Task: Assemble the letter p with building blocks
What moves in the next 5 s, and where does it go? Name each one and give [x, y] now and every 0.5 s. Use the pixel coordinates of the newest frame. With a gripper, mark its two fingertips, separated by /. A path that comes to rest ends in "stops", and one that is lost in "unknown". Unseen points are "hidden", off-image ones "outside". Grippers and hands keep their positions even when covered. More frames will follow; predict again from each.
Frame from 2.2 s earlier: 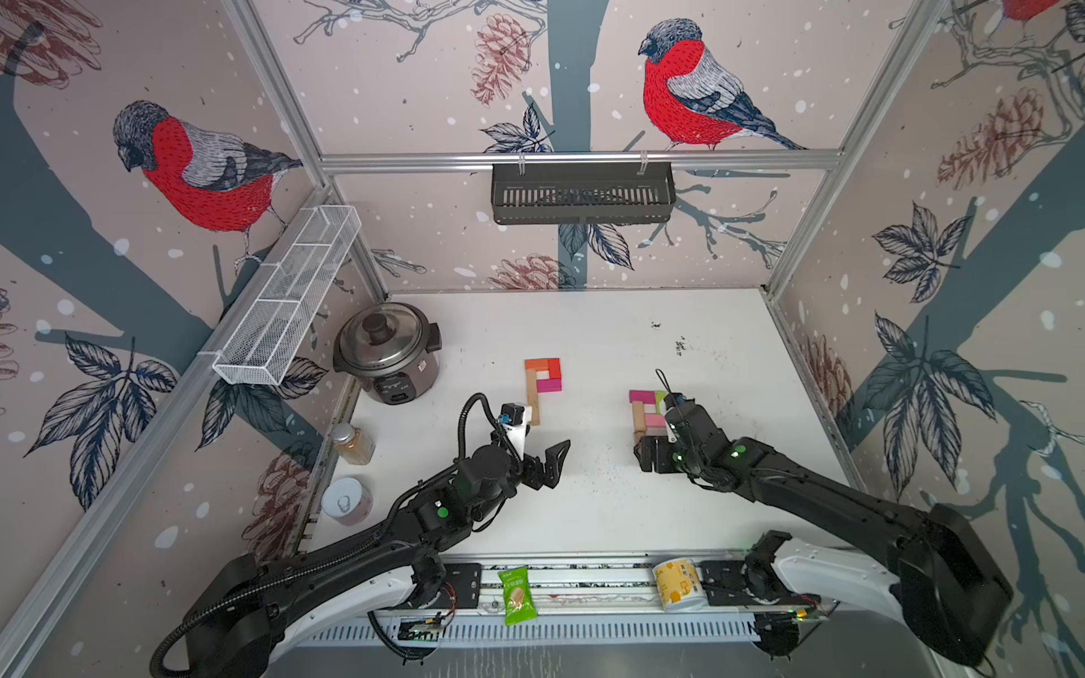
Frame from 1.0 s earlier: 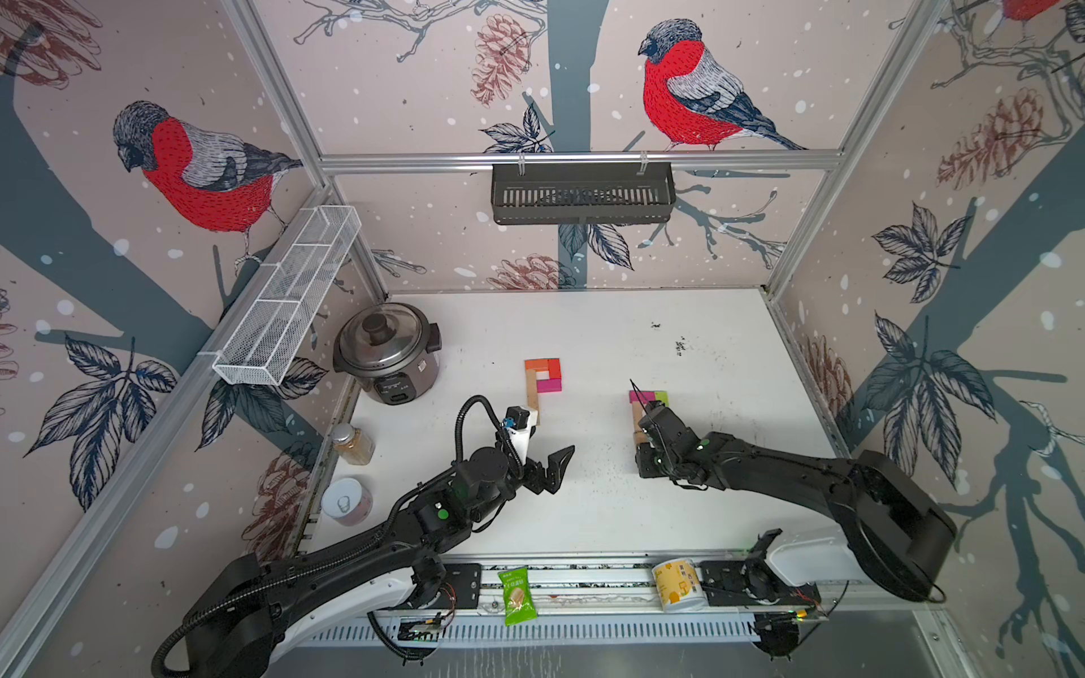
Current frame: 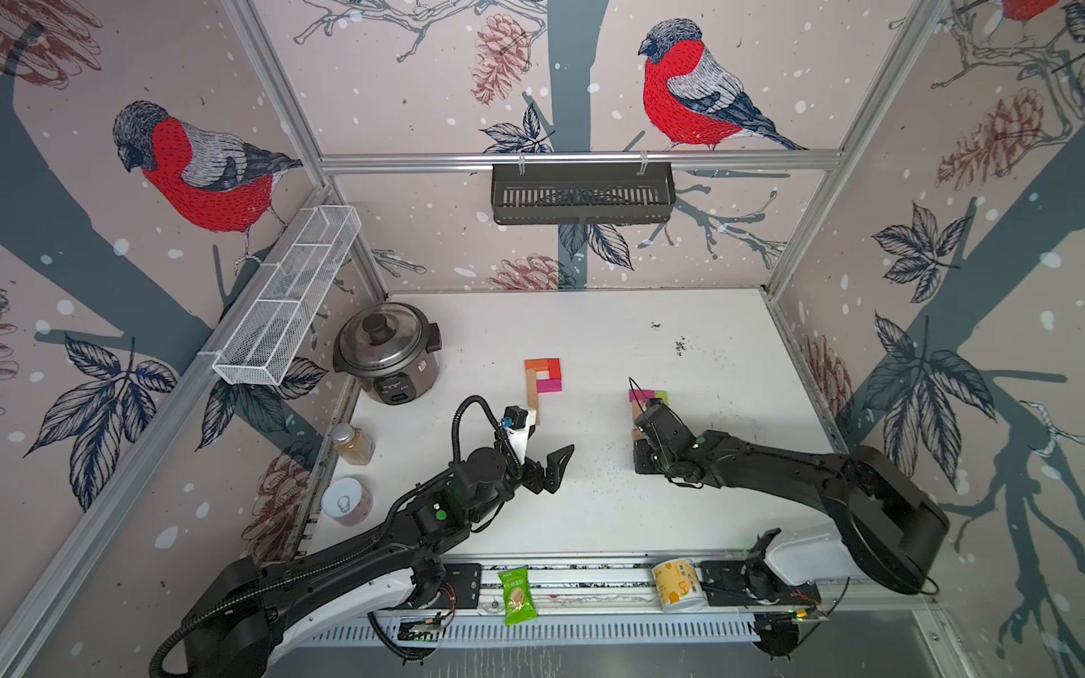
robot's right gripper: [636, 456]/[647, 456] [636, 454]/[646, 455] [638, 455]/[649, 456] [638, 455]/[649, 456] [637, 455]/[651, 456] [634, 450]/[657, 452] [656, 441]/[664, 442] [656, 466]/[659, 466] [648, 467]/[651, 467] stops

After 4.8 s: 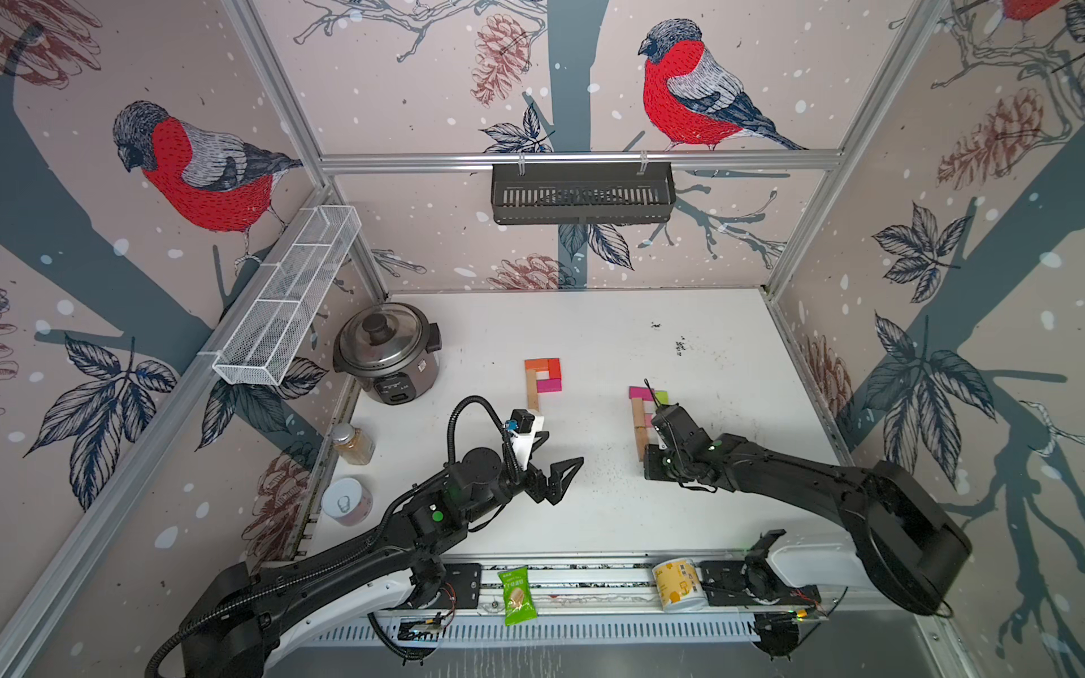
robot's left gripper: [550, 434]/[582, 459] [550, 434]/[582, 459] [552, 434]/[585, 455] [601, 398]/[638, 409] [627, 376]/[648, 379] [636, 380]/[649, 382] [640, 384]/[652, 385] [640, 384]/[652, 385] [632, 373]/[644, 372] [610, 352]/[626, 353] [566, 376]/[599, 385]
robot's right gripper: [645, 465]/[649, 465] [644, 463]/[649, 464] [655, 395]/[679, 403] [676, 390]/[709, 406] [686, 397]/[720, 415] [681, 397]/[714, 415] [677, 397]/[711, 415] [674, 398]/[709, 415] [668, 399]/[701, 415] [658, 395]/[688, 411] [651, 388]/[680, 403]

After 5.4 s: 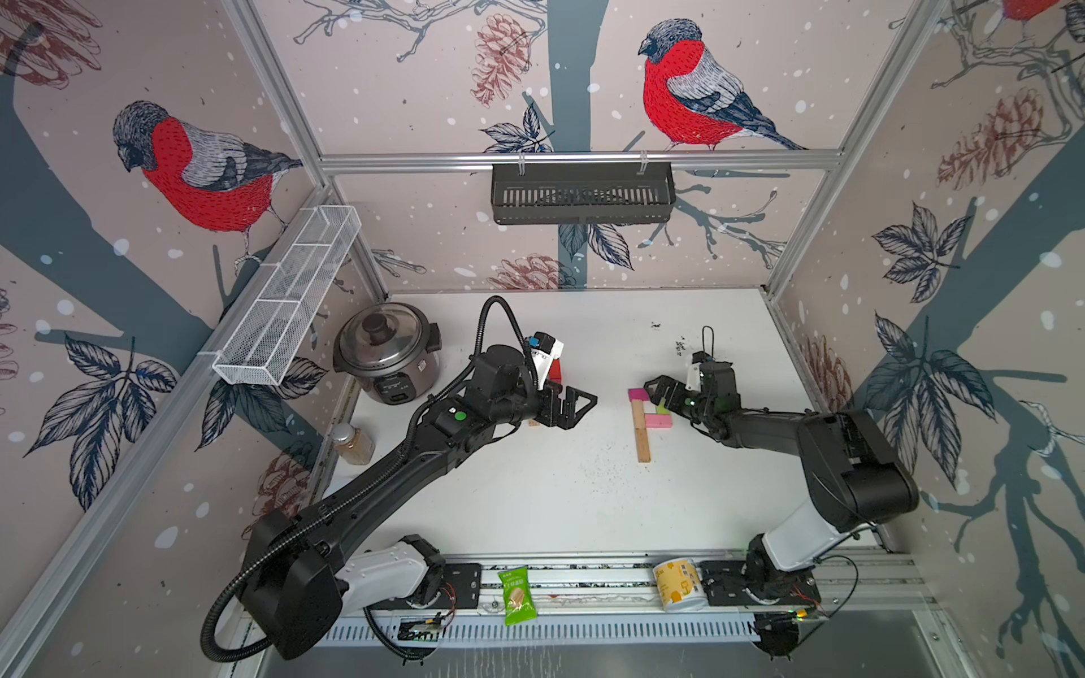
robot's left gripper: [564, 388]/[596, 400] [569, 398]/[600, 410] [569, 401]/[600, 413] [569, 402]/[600, 414] [564, 400]/[596, 410] [454, 400]/[498, 388] [406, 399]/[449, 383] [417, 389]/[460, 379] [407, 394]/[449, 383] stops
robot's right gripper: [645, 386]/[673, 399] [640, 384]/[668, 396] [638, 384]/[665, 395] [638, 383]/[665, 394] [647, 378]/[676, 391] [731, 344]/[768, 364] [744, 375]/[785, 393] [737, 381]/[777, 398] [743, 375]/[784, 393] [727, 372]/[770, 386] [728, 375]/[771, 388]

